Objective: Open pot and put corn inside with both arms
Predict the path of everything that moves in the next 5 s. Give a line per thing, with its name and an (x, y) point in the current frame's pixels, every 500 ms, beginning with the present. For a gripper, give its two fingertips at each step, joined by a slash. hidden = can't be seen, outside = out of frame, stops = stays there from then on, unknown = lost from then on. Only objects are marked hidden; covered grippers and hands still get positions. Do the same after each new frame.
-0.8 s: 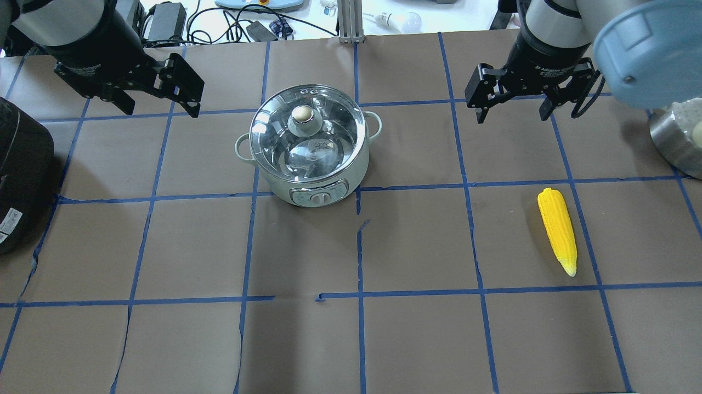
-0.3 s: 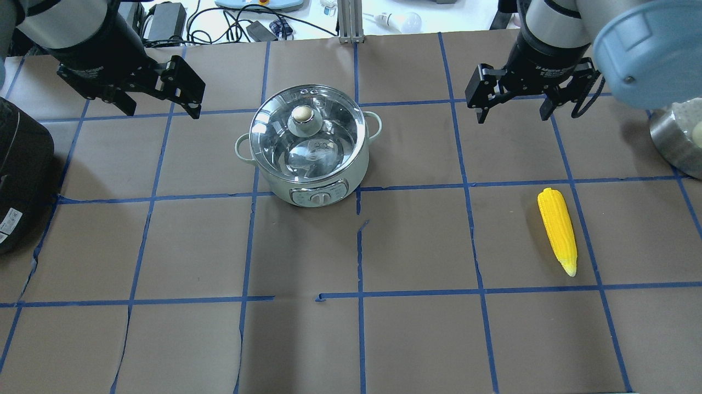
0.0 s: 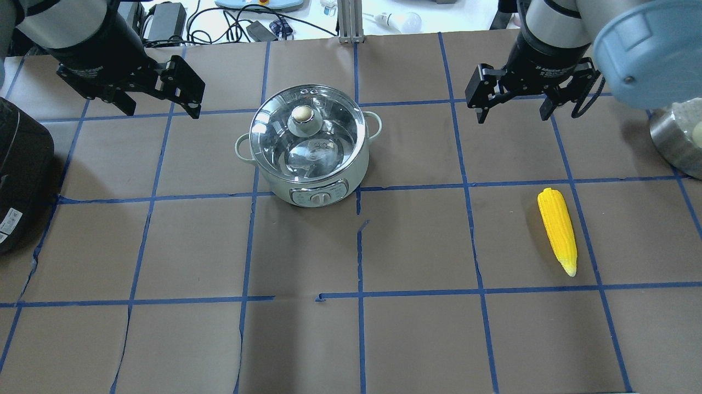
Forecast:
glass pot lid: (308, 132) (308, 132) (308, 132) (308, 132) (308, 132) (308, 132) (308, 132) (308, 132) (310, 132) (283, 133) (224, 134)
yellow corn cob: (558, 230) (558, 230) (558, 230) (558, 230) (558, 230) (558, 230) (558, 230) (558, 230) (558, 230) (545, 213) (518, 179)
robot's left gripper: (135, 112)/(195, 114) (134, 114)/(194, 115) (136, 114)/(196, 115) (143, 118)/(202, 117) (193, 84)/(247, 72) (273, 90)/(319, 83) (283, 114)/(326, 110) (284, 121)/(327, 117) (289, 122)/(326, 119) (296, 119)/(319, 117) (255, 105)/(280, 102)
robot's right gripper: (484, 117)/(542, 114) (485, 116)/(544, 114) (485, 118)/(543, 115) (485, 121)/(543, 119) (513, 127)/(570, 129) (546, 151)/(598, 151) (557, 199)/(603, 196) (548, 225)/(589, 221) (545, 233)/(582, 229) (553, 228)/(572, 226) (559, 191)/(579, 189)

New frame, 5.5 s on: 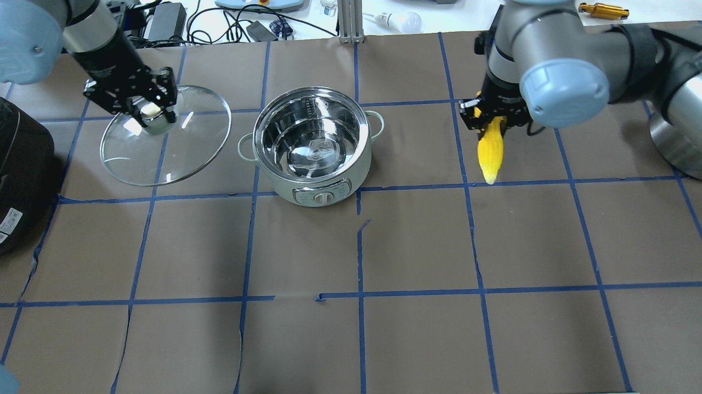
glass pot lid: (166, 136) (145, 166) (140, 189) (146, 198) (150, 201) stops
yellow corn cob: (490, 144) (414, 125) (343, 124) (310, 140) (308, 144) (316, 144) stops
robot's left gripper: (149, 124)/(174, 119) (118, 171)/(139, 168) (127, 184)/(147, 181) (131, 191)/(151, 189) (127, 190)/(153, 188) (92, 147)/(135, 143) (89, 96)/(147, 89) (113, 94)/(177, 91) (133, 103)/(195, 101) (138, 99)/(200, 95) (139, 101)/(201, 98)
robot's right gripper: (482, 135)/(500, 134) (386, 109)/(402, 108) (328, 122)/(343, 121) (306, 132)/(321, 131) (302, 141)/(324, 139) (295, 141)/(337, 136) (336, 102)/(382, 97) (445, 94)/(498, 89) (499, 127)/(555, 119) (507, 136)/(566, 128) (498, 135)/(557, 130)

